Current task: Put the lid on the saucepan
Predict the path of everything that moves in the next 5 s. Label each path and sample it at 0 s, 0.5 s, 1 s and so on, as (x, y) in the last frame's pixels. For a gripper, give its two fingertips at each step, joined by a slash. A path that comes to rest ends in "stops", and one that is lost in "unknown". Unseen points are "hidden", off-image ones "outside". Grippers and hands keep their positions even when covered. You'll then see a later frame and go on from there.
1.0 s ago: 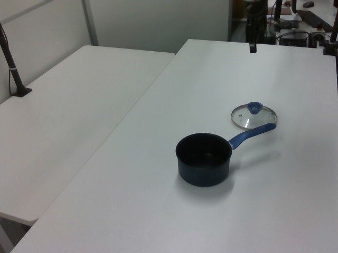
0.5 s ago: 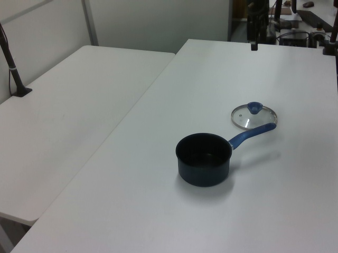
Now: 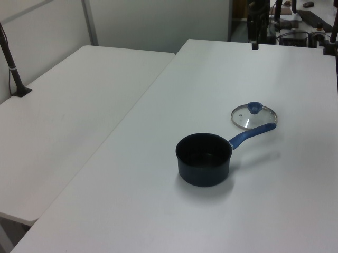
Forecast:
glass lid with blue knob: (254, 116) (254, 116) (254, 116) (254, 116) (254, 116) (254, 116) (254, 116) (254, 116) (254, 116) (257, 109) (246, 88)
gripper: (263, 40)/(255, 50) (263, 37)/(255, 47) (261, 39)/(254, 48) (254, 52)/(248, 62) (253, 76)/(248, 87) (260, 95)/(256, 107) (259, 98)/(256, 110) (255, 104)/(253, 116) (254, 106)/(252, 115) (258, 99)/(257, 107) (246, 73)/(244, 81)

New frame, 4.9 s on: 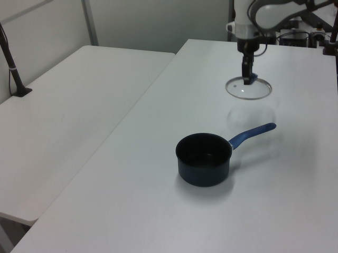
glass lid with blue knob: (249, 87) (228, 89) (217, 112) (211, 123) (208, 137) (204, 145) (204, 149) stops
gripper: (249, 76)/(247, 84) (231, 76)/(225, 84) (220, 100)/(213, 109) (212, 109)/(204, 118) (211, 125)/(203, 135) (206, 132)/(198, 142) (206, 136)/(199, 147) (206, 136)/(198, 147) (206, 130)/(195, 144) (207, 104)/(194, 118) (237, 67)/(228, 80)

